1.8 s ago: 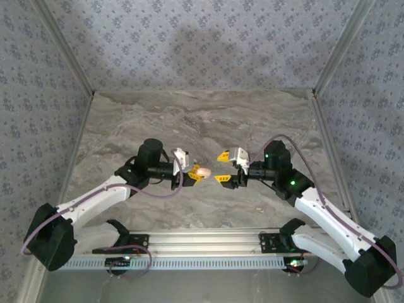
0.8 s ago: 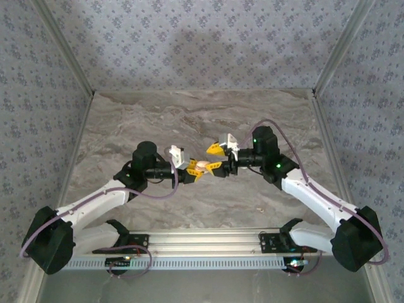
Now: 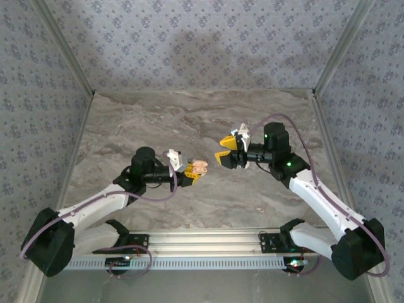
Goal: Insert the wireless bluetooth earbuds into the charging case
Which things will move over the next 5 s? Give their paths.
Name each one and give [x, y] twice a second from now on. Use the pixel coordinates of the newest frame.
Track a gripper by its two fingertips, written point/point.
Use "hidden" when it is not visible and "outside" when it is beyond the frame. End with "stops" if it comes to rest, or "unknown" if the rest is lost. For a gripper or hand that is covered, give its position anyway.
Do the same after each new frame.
robot's right gripper: [215, 155]/[220, 144] [205, 162]/[209, 151] [201, 160]/[205, 150] [210, 154]/[217, 147] [250, 184]/[260, 191] [259, 207]/[268, 215] [254, 203]/[263, 210] [251, 189]/[260, 196] [254, 202]/[261, 206] [252, 205]/[258, 208] [252, 200]/[259, 204]

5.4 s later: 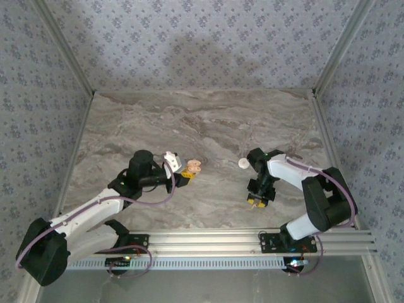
pink charging case: [194, 167] [194, 167] [198, 165] [202, 164] [205, 164] [206, 164] [205, 162] [205, 161] stops
pink earbud: [254, 206] [254, 206] [242, 186] [230, 166] [217, 159] [212, 163] [211, 162] [210, 161] stops
robot's left gripper: [192, 171]/[194, 175] [192, 170]/[194, 174] [196, 167]/[197, 171] [201, 166]/[202, 170] [205, 167]/[206, 171] [205, 166]/[206, 171] [205, 164]/[206, 169] [205, 163]/[206, 168] stops
robot's right gripper: [253, 203]/[259, 205] [254, 204]/[258, 206] [250, 188]/[253, 189] [236, 159]/[240, 160] [217, 153]/[221, 152] [213, 157]/[217, 156] [213, 160]/[217, 158] [212, 157]/[216, 156] stops

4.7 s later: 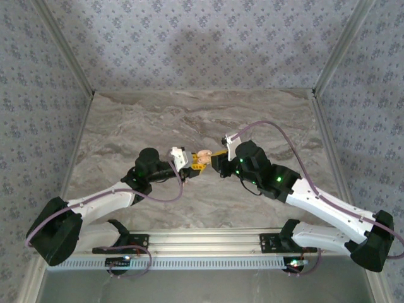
robot's right gripper: [211, 157]/[215, 156] [210, 159]/[215, 157] [208, 160]/[214, 158] [208, 160]/[216, 156] [208, 159]/[218, 155] [207, 157]/[219, 152] [215, 150]/[224, 147] [219, 151]/[223, 151] [216, 154]/[219, 155] stops

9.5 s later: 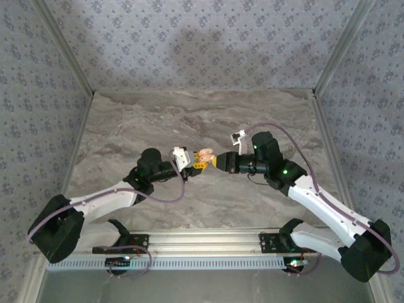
pink charging case: [205, 155] [205, 155] [205, 155] [205, 156] [205, 156] [205, 156] [198, 154] [178, 149] [147, 148] [144, 151] [143, 151]
pink earbud: [210, 157] [209, 157] [209, 157] [209, 157] [208, 158] [208, 159] [201, 156] [181, 150] [151, 148] [147, 151] [146, 151]
robot's left gripper: [205, 159]/[207, 163] [205, 159]/[207, 163] [205, 159]/[207, 163] [205, 159]/[207, 164] [205, 159]/[207, 164] [205, 159]/[207, 164] [204, 161]/[205, 166] [179, 151]/[182, 154] [148, 152]/[151, 153] [145, 156]/[149, 156] [145, 156]/[149, 156]
robot's right gripper: [213, 161]/[215, 162] [212, 161]/[216, 162] [213, 158]/[219, 158] [212, 158]/[216, 158] [212, 157]/[217, 158] [214, 153]/[220, 154] [211, 158]/[217, 159] [207, 156]/[214, 156] [194, 170]/[202, 171] [186, 178]/[194, 179] [183, 180]/[191, 181]

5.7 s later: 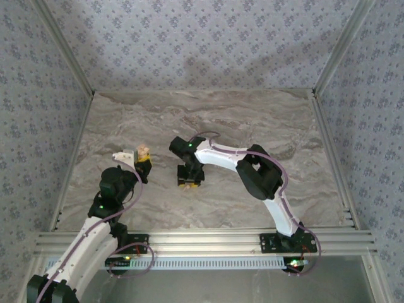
pink charging case: [143, 151] [143, 151] [143, 151] [143, 151] [143, 151] [143, 151] [143, 152] [153, 156] [174, 161] [191, 165] [205, 167]
pink earbud: [146, 150] [146, 150] [146, 150] [146, 150] [146, 150] [146, 151] [146, 151] [156, 155] [176, 161] [194, 166] [208, 169]
pink earbud: [186, 187] [185, 186] [184, 187] [184, 187] [184, 187] [185, 187] [186, 187] [193, 186] [203, 183] [207, 173] [210, 165]
robot's left gripper: [144, 156]/[148, 156] [144, 156]/[148, 156] [144, 156]/[148, 156] [144, 156]/[148, 157] [144, 156]/[148, 156] [144, 156]/[148, 157] [144, 157]/[148, 157] [150, 159]/[154, 160] [176, 166]/[179, 168] [195, 169]/[196, 173] [205, 169]/[206, 173]
robot's right gripper: [183, 186]/[192, 186] [181, 186]/[189, 186] [183, 183]/[192, 184] [182, 185]/[189, 186] [181, 187]/[189, 188] [182, 186]/[188, 187] [184, 186]/[189, 186] [191, 184]/[196, 184] [209, 179]/[214, 179] [214, 164]/[218, 164] [210, 160]/[215, 159]

